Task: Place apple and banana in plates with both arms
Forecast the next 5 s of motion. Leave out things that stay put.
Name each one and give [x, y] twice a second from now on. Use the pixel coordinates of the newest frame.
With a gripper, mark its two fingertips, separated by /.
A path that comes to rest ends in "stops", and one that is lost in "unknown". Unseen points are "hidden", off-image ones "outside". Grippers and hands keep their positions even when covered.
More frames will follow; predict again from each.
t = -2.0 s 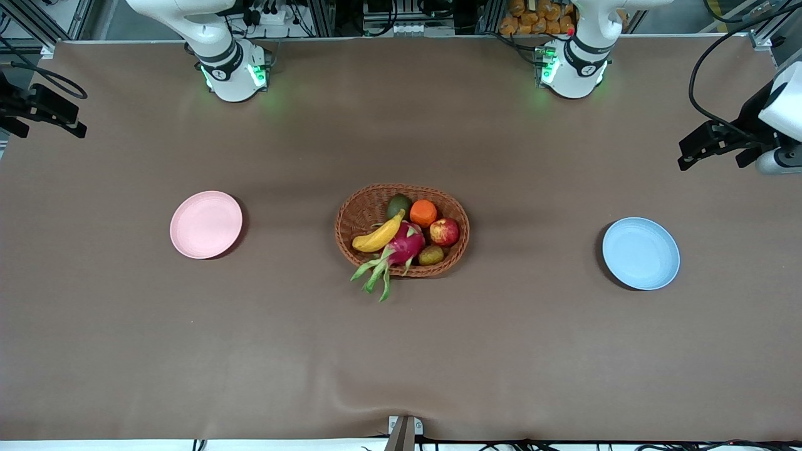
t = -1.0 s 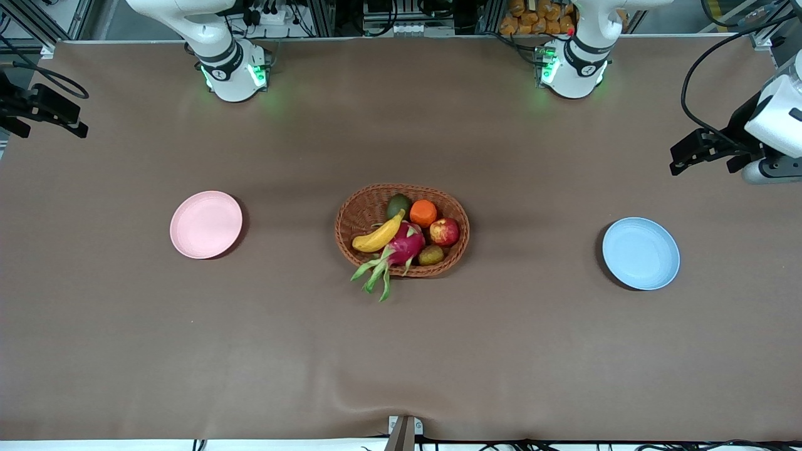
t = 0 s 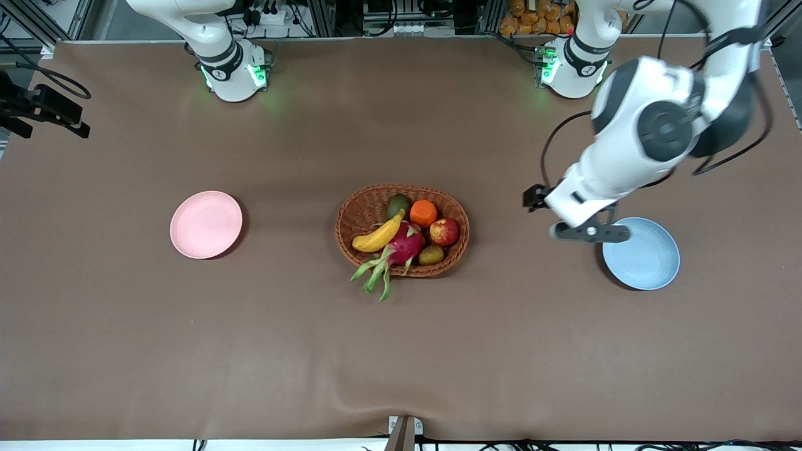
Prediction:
red apple: [444, 232] [444, 232] [444, 232] [444, 232] [444, 232] [444, 232] [444, 232] [444, 232] [445, 231] [464, 230] [528, 242]
robot's left gripper: [530, 209]/[572, 211] [488, 228]/[525, 223] [445, 237]/[479, 228] [438, 241]/[470, 230] [432, 240]/[463, 228] [429, 239]/[460, 228] [428, 239]/[459, 227] [433, 238]/[454, 230] [432, 238]/[453, 230] [455, 231]/[478, 223] [522, 245]/[549, 240]
robot's right gripper: [33, 133]/[86, 133] [32, 134]/[85, 133] [32, 134]/[85, 134] [33, 134]/[86, 134] [33, 134]/[86, 134] [34, 134]/[87, 133] [36, 134]/[89, 133] [38, 134]/[91, 134] [55, 140]/[107, 138] [76, 142]/[126, 143] [150, 161]/[195, 172]

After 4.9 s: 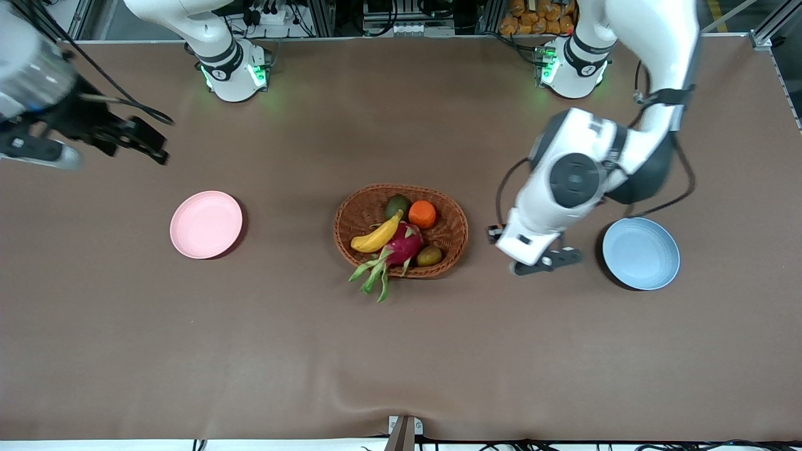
red apple: [503, 234] [593, 255] [644, 255] [646, 254] [647, 253] [648, 252] [650, 252] [653, 252] [662, 249] stops
yellow banana: [380, 234] [380, 234] [380, 234] [380, 234] [380, 234] [380, 234] [380, 234] [378, 234] [375, 235] [319, 230] [262, 224]
robot's left gripper: [501, 240]/[527, 234] [590, 257]/[617, 255] [644, 256]/[670, 257] [642, 253]/[666, 254] [648, 249]/[671, 250] [643, 251]/[665, 253] [638, 251]/[672, 254] [637, 258]/[673, 262] [651, 259]/[690, 264] [663, 262]/[706, 269] [676, 261]/[724, 268]
robot's right gripper: [120, 153]/[167, 161] [229, 179]/[270, 196] [292, 201]/[328, 220] [329, 214]/[358, 236] [359, 225]/[379, 247] [378, 225]/[397, 244] [382, 226]/[398, 242] [385, 228]/[395, 239] [378, 228]/[388, 239] [340, 215]/[350, 229] [266, 211]/[278, 225]

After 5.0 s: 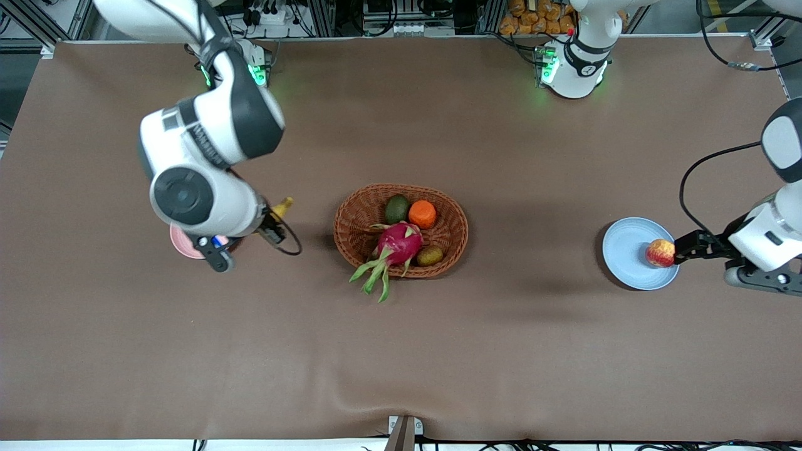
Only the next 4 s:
yellow banana: [261, 224] hidden hidden hidden [215, 227] [212, 225] stops
robot's left gripper: [677, 261]/[725, 268] [705, 258]/[756, 261] [701, 204]/[754, 200] [724, 142]/[778, 135] [716, 142]/[770, 136] [715, 167]/[769, 162] [724, 169]/[775, 163] stops
robot's right gripper: [265, 211]/[276, 224] [237, 207]/[248, 218] [217, 208]/[228, 219] [220, 211]/[231, 220] [211, 214]/[230, 231] [193, 228]/[222, 254] [194, 228]/[233, 252] [117, 191]/[165, 208] [14, 131]/[69, 138]

